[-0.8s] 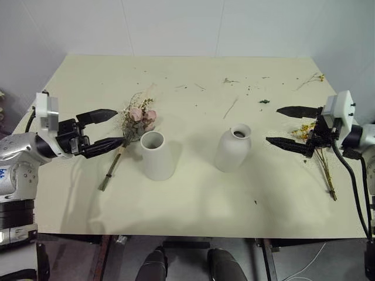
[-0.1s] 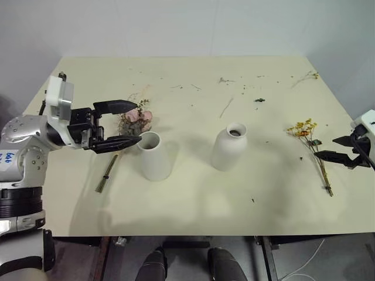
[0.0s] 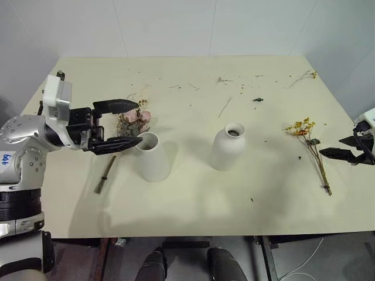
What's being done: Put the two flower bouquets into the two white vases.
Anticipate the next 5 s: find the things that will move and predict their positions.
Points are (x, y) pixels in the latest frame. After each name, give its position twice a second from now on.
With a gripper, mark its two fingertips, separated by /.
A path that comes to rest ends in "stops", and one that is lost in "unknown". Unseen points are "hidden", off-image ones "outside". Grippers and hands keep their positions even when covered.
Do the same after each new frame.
yellow flower bouquet: (310, 148) (303, 116) (295, 83) (292, 34) (275, 38) (260, 60) (248, 93) (244, 107) stops
pink rose bouquet: (131, 131) (131, 131) (131, 131) (131, 131) (131, 131) (131, 131) (131, 131) (131, 131) (131, 131) (133, 118) (129, 82)
left gripper: (139, 105)/(143, 139) (137, 105)/(142, 138) (136, 104)/(142, 136) (134, 105)/(141, 135) (134, 104)/(143, 132) (133, 102)/(142, 130) (106, 106)/(121, 127) (110, 137)/(120, 146) (120, 161)/(123, 164) (121, 153)/(123, 155) (128, 128)/(131, 130)
right gripper: (339, 141)/(319, 152) (319, 122)/(306, 129) (300, 102)/(293, 107) (282, 66)/(280, 69) (260, 71)/(257, 74) (247, 96)/(244, 100) (275, 97)/(263, 113) (288, 106)/(279, 133) (275, 119)/(271, 153) (261, 128)/(261, 165) (255, 129)/(254, 165)

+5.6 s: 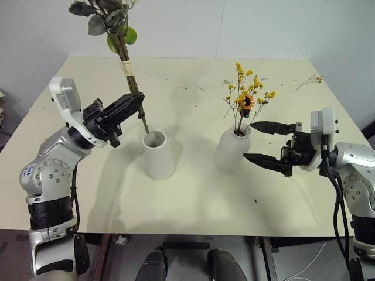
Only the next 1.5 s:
pink rose bouquet: (115, 28) (131, 49) (143, 70) (155, 91)
left gripper: (141, 93)/(145, 96) (138, 103)/(143, 112) (129, 110)/(134, 127) (120, 117)/(126, 142)
right gripper: (249, 125)/(243, 155) (251, 125)/(245, 154) (254, 125)/(249, 154) (257, 126)/(254, 153)

